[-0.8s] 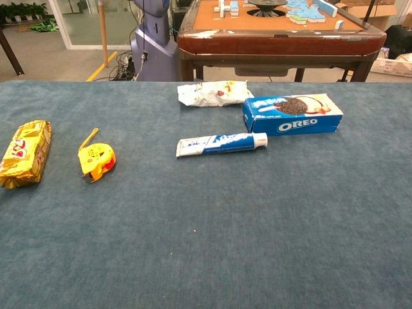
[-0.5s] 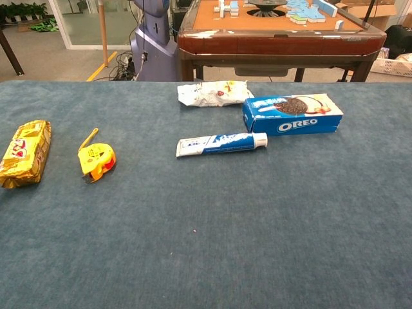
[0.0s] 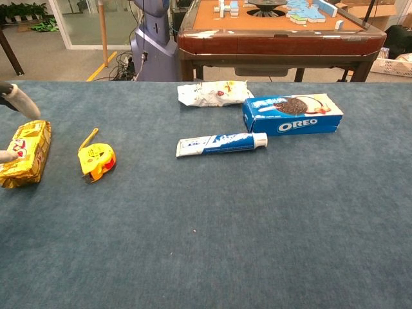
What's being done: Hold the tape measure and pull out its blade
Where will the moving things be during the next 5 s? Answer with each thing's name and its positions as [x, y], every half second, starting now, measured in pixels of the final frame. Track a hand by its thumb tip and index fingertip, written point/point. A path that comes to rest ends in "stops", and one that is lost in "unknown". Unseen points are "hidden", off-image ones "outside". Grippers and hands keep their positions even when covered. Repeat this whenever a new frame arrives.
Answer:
yellow tape measure: [97, 161] [97, 161] [97, 161] [97, 161] [103, 161] [107, 161] [107, 161] [107, 161] [107, 161] [109, 156] [114, 139]
left robot hand: [16, 155]/[37, 117] [57, 187]/[81, 153] [53, 207]/[79, 176] [57, 203]/[80, 175] [82, 199]/[101, 171] [90, 171]/[105, 141] [95, 167]/[107, 132] [103, 172]/[107, 137] [109, 172]/[102, 144] [112, 166]/[99, 144] [117, 146]/[99, 131]

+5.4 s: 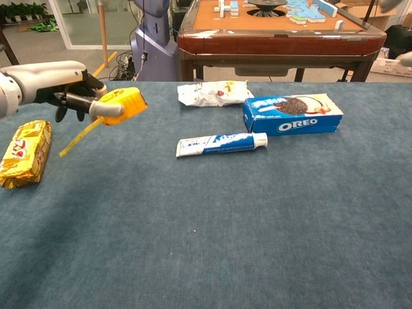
yellow tape measure: [122, 106] [134, 73] [143, 73] [153, 76] [155, 75] [151, 75] [149, 72] [145, 73] [130, 86] [117, 98] [117, 101]
left robot hand: [122, 110]/[105, 98] [133, 74]/[115, 68] [142, 72]/[123, 68] [152, 75]/[133, 70] [155, 74]/[136, 70] [150, 76]/[132, 70] [147, 73]/[129, 67] [144, 75]/[127, 68] [125, 90]/[112, 81] [111, 101]/[101, 92] [111, 104]/[101, 95]
right robot hand: [398, 59]/[382, 10] [264, 56]/[254, 10] [203, 62]/[200, 8] [181, 64]/[181, 14] [178, 63]/[181, 17] [183, 56]/[187, 17] [192, 42]/[195, 36] [196, 32]/[200, 27] [243, 9]/[246, 4] outside outside

